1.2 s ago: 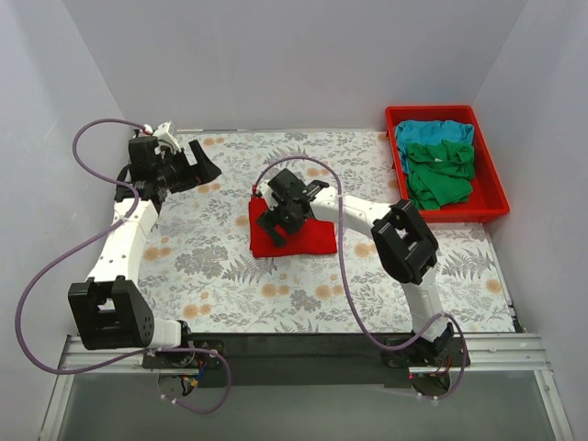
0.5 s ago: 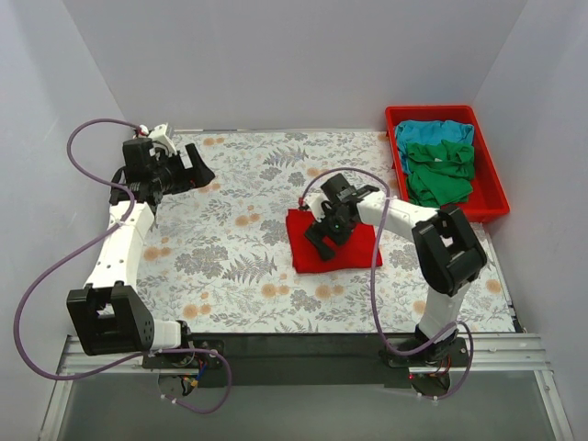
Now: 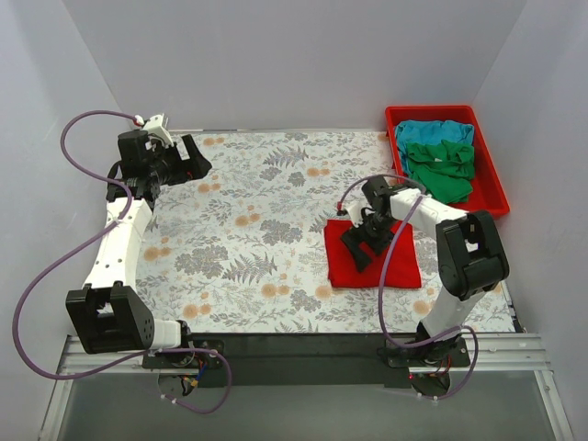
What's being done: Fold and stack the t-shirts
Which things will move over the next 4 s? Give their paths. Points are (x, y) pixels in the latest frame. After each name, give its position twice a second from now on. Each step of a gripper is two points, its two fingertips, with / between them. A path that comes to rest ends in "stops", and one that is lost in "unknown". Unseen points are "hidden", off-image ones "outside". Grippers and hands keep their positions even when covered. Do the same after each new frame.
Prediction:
folded red t-shirt: (372, 254) (411, 281) (442, 291) (461, 283) (454, 263) stops
robot's left gripper: (183, 169)/(210, 164) (182, 168)/(209, 162) (182, 168)/(209, 162) (182, 168)/(209, 162) (183, 167)/(210, 162) (186, 168)/(213, 165) (184, 179)/(212, 177) (183, 180)/(211, 179) (187, 190)/(214, 187)
robot's right gripper: (361, 273)/(377, 258) (390, 291)/(410, 281) (435, 317)/(453, 304) (446, 295)/(464, 277) (444, 277)/(463, 256) (444, 219)/(470, 197) (438, 280)/(465, 269) (467, 306)/(495, 300) (445, 253)/(471, 238)

